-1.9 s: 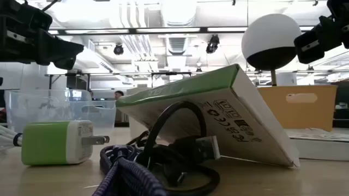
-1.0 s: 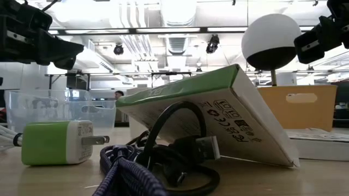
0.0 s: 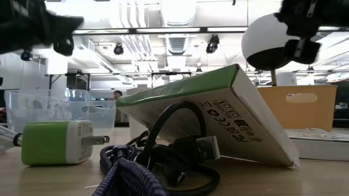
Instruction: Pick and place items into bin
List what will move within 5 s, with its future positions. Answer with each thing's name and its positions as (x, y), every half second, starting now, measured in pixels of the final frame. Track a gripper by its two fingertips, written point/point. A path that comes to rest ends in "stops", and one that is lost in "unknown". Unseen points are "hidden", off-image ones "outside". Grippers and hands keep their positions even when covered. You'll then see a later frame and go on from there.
green and white card reader box: (210, 115) (210, 115) (210, 115) (210, 115) (210, 115) (210, 115) (210, 115) (210, 115) (210, 115) (214, 123) (227, 136)
black USB cable: (174, 152) (174, 152) (174, 152) (174, 152) (174, 152) (174, 152) (174, 152) (174, 152) (174, 152) (172, 152) (180, 143)
purple braided cable: (127, 173) (127, 173) (127, 173) (127, 173) (127, 173) (127, 173) (127, 173) (127, 173) (127, 173) (120, 173) (114, 173)
small white charger: hidden hidden hidden hidden (254, 1) (205, 46) hidden hidden hidden hidden hidden
robot's left gripper: (83, 17)/(83, 17) outside outside outside outside outside outside outside (63, 23)/(63, 23) (63, 37)/(63, 37) (63, 39)/(63, 39)
robot's right gripper: outside/(277, 12) outside outside outside outside (169, 55)/(184, 64) (154, 67)/(178, 78) outside/(269, 25) (270, 41)/(244, 63) (196, 66)/(229, 86) (209, 123)/(226, 102)

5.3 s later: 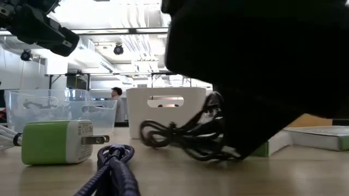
green and white card reader box: (240, 142) (244, 144) (248, 145) (248, 145) (247, 145) (236, 145) (208, 145) (185, 145) (154, 145) (140, 144) (159, 146)
black USB cable: (194, 132) (178, 139) (165, 145) (165, 145) (165, 145) (164, 145) (163, 145) (152, 141) (114, 140) (93, 146) (92, 148)
purple braided cable: (112, 173) (112, 173) (112, 173) (112, 173) (112, 173) (112, 173) (112, 173) (102, 173) (55, 173) (28, 172) (26, 171)
green and white wall charger: (60, 143) (60, 143) (60, 143) (60, 143) (60, 143) (60, 143) (60, 143) (59, 143) (39, 143) (21, 144) (17, 144)
robot's left gripper: (63, 43)/(63, 43) (74, 44)/(74, 44) (75, 9)/(75, 9) (89, 4)/(89, 4) (192, 71)/(192, 71) (198, 130)/(198, 130) (174, 142)/(174, 142) (151, 120)/(151, 120) (122, 152)/(122, 152) (108, 125)/(108, 125) (149, 129)/(149, 129)
robot's right gripper: (235, 155)/(246, 137) (237, 10)/(244, 15) (228, 33)/(228, 33) (283, 99)/(284, 100) (261, 112)/(262, 113) (250, 135)/(251, 135) (247, 130)/(248, 131) (228, 133)/(229, 133) (215, 130)/(217, 131) (187, 99)/(193, 104) (184, 118)/(191, 121)

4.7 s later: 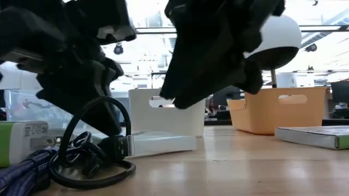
green and white card reader box: (141, 144) (171, 147) (180, 153) (177, 151) (168, 150) (166, 141) (174, 142) (177, 148) (178, 148) (181, 149) (184, 149)
black USB cable: (92, 148) (92, 148) (86, 141) (79, 138) (57, 144) (42, 147) stops
purple braided cable: (26, 171) (26, 171) (20, 171) (13, 170) hidden hidden hidden hidden hidden hidden hidden
green and white wall charger: (17, 144) (17, 144) (15, 144) (8, 144) (2, 144) stops
robot's left gripper: (119, 137)/(119, 137) (150, 103)/(150, 103) (99, 135)/(99, 135) (84, 142)/(84, 142) (111, 157)/(111, 157) (130, 148)/(130, 148) (129, 149)/(129, 149) (130, 148)/(130, 148) (134, 140)/(134, 140) (116, 138)/(117, 138) (109, 141)/(119, 134)
robot's right gripper: (162, 94)/(171, 102) (201, 136)/(208, 138) (219, 151)/(227, 155) (218, 156)/(225, 158) (198, 146)/(206, 150) (189, 101)/(196, 108) (234, 120)/(238, 124) (201, 138)/(205, 138) (224, 158)/(227, 158) (222, 161)/(226, 161) (216, 133)/(220, 135)

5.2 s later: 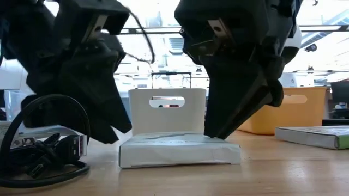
green and white card reader box: (179, 150) (183, 149) (190, 148) (190, 148) (189, 148) (203, 125) (219, 107) (230, 105) (232, 105) stops
black USB cable: (41, 147) (41, 147) (41, 147) (43, 147) (51, 148) stops
robot's left gripper: (117, 141)/(128, 129) (110, 142)/(121, 129) (111, 141)/(121, 128) (120, 145)/(131, 131) (147, 143)/(158, 128) (188, 78)/(198, 56) (186, 94)/(196, 73) (197, 78)/(205, 52) (207, 68)/(219, 22) (211, 70)/(232, 15) (207, 74)/(232, 26)
robot's right gripper: (208, 137)/(213, 139) (220, 161)/(224, 162) (232, 170)/(236, 170) (245, 187)/(250, 187) (247, 188)/(251, 188) outside outside outside outside outside (309, 193)/(313, 194)

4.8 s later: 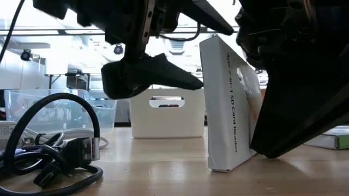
green and white card reader box: (233, 105) (236, 105) (266, 103) (210, 132) (176, 150) (167, 149) (139, 150) (129, 155) (118, 160) (112, 162) (112, 158)
robot's left gripper: (205, 80)/(228, 30) (206, 78)/(232, 32) (220, 80)/(251, 36) (204, 103)/(233, 66) (131, 123)/(137, 113) (111, 146)/(115, 142) (111, 94)/(107, 89) (96, 144)/(95, 144) outside outside (70, 166)/(69, 166)
robot's right gripper: (284, 188)/(289, 189) (308, 189)/(313, 190) (320, 175)/(325, 177) (255, 157)/(260, 158) (246, 159)/(250, 160) (211, 152)/(217, 154) (206, 147)/(212, 150) (188, 144)/(194, 146) (168, 131)/(180, 143) (126, 108)/(150, 135) (141, 129)/(163, 148)

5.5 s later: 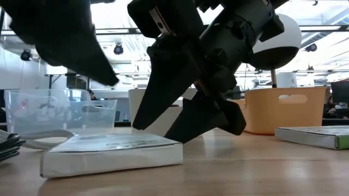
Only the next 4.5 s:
green and white card reader box: (112, 154) (120, 155) (116, 149) (93, 123) (139, 96) (225, 58) (286, 45) (274, 91) hidden hidden
robot's left gripper: (113, 86)/(113, 85) (73, 137)/(72, 136) (50, 175)/(49, 175) (47, 186)/(46, 186) (77, 152)/(76, 152) (94, 91)/(94, 91) (102, 77)/(101, 77) (104, 77)/(103, 76) (116, 79)/(116, 79) (127, 74)/(127, 74)
robot's right gripper: (139, 135)/(160, 152) (139, 137)/(161, 153) (133, 130)/(155, 149) (87, 78)/(113, 109) (121, 109)/(139, 124) (207, 12)/(212, 17) (280, 39)/(284, 40) (256, 90)/(259, 91) (269, 95)/(286, 99) (309, 53)/(312, 58)

